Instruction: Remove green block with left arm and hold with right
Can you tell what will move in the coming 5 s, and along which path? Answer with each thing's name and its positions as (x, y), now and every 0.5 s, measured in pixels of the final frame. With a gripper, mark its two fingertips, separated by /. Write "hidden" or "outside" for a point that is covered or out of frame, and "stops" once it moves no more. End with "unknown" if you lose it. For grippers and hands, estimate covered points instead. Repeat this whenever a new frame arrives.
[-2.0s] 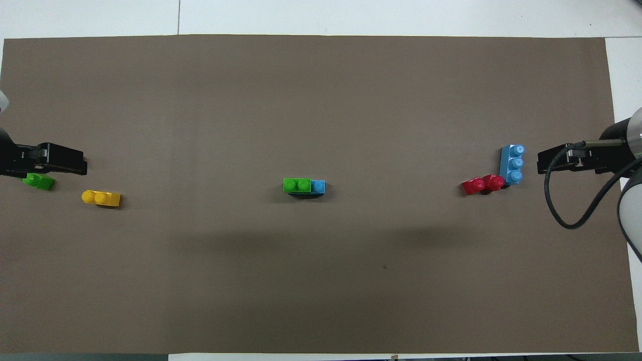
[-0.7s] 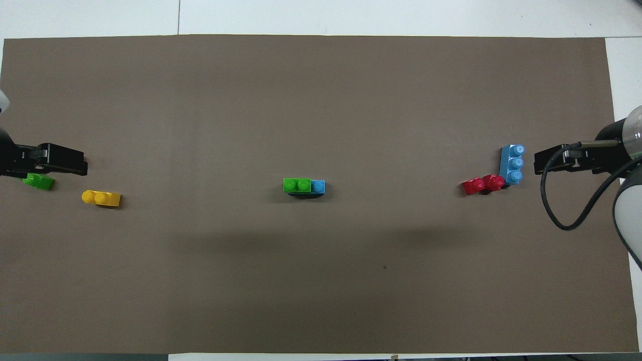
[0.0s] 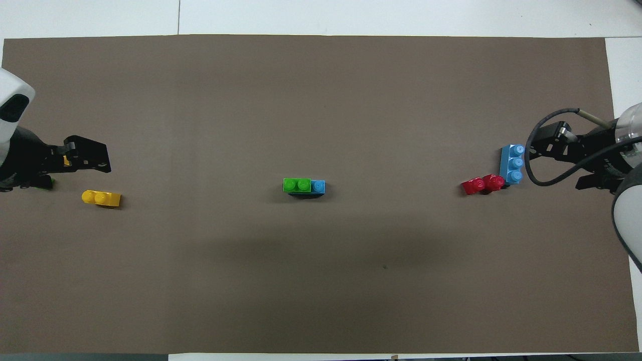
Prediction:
robot's left gripper: (113, 166)/(58, 184) (169, 157)/(131, 197) (203, 170)/(186, 219) (231, 179)/(221, 228) (261, 175)/(259, 220) (271, 168)/(272, 210) (275, 160)/(278, 201) (279, 161)/(283, 199) (285, 164)/(289, 201) stops
robot's right gripper: (571, 186)/(527, 154) (519, 196)/(492, 151) (459, 189)/(446, 143) (402, 189)/(396, 146) (368, 195)/(365, 154) (352, 207)/(348, 168) (340, 209)/(337, 172) (334, 204)/(334, 168) (327, 205)/(328, 169) (325, 204)/(326, 169) (319, 205)/(321, 171)

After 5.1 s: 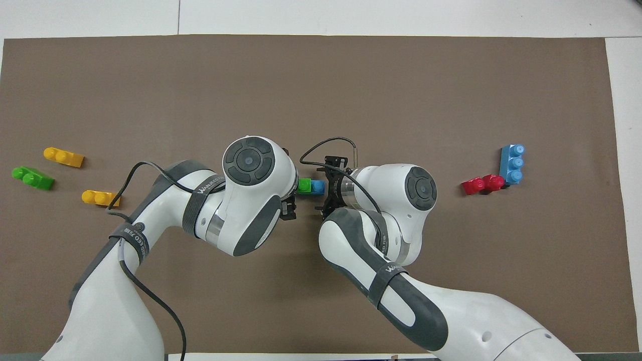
green block: (297, 186) (297, 186) (298, 187) (298, 187) (299, 187) (292, 182) (272, 174) (221, 165) (157, 156) (119, 154) (114, 152)
long blue block: (305, 188) (305, 188) (305, 189) (305, 189) (305, 189) (305, 188) (305, 188) (346, 175) (405, 156) (449, 148) (463, 147)
robot's left gripper: (287, 168)/(292, 204) (287, 169)/(292, 205) (286, 168)/(292, 204) (289, 170)/(294, 205) (292, 180)/(293, 194) (289, 177)/(291, 191) (261, 166)/(264, 181) (209, 149)/(210, 164) (150, 141)/(147, 156) (117, 143)/(112, 157) (112, 141)/(106, 154)
robot's right gripper: (319, 206)/(320, 171) (318, 204)/(319, 173) (317, 195)/(317, 181) (317, 194)/(317, 182) (317, 195)/(317, 182) (316, 193)/(317, 181) (317, 194)/(317, 181) (335, 180)/(334, 167) (412, 155)/(410, 142) (460, 152)/(457, 139) (471, 153)/(469, 140)

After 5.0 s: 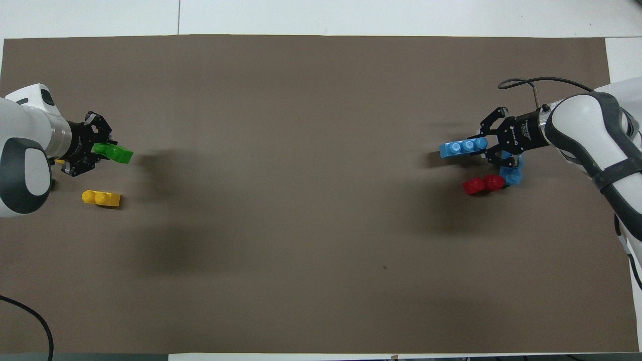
robot's left gripper: (112, 141)/(106, 154) (113, 141)/(107, 153) (115, 140)/(109, 151) (117, 140)/(111, 151) (119, 132)/(105, 158) (109, 121)/(93, 153) (101, 120)/(78, 153) (87, 126)/(48, 152) (83, 152)/(33, 167) (70, 168)/(12, 174) (73, 169)/(15, 174)
robot's right gripper: (472, 153)/(469, 140) (474, 155)/(472, 143) (476, 162)/(471, 138) (483, 163)/(476, 129) (517, 161)/(498, 124) (573, 166)/(530, 147) (590, 161)/(537, 159) (597, 150)/(543, 149) stops

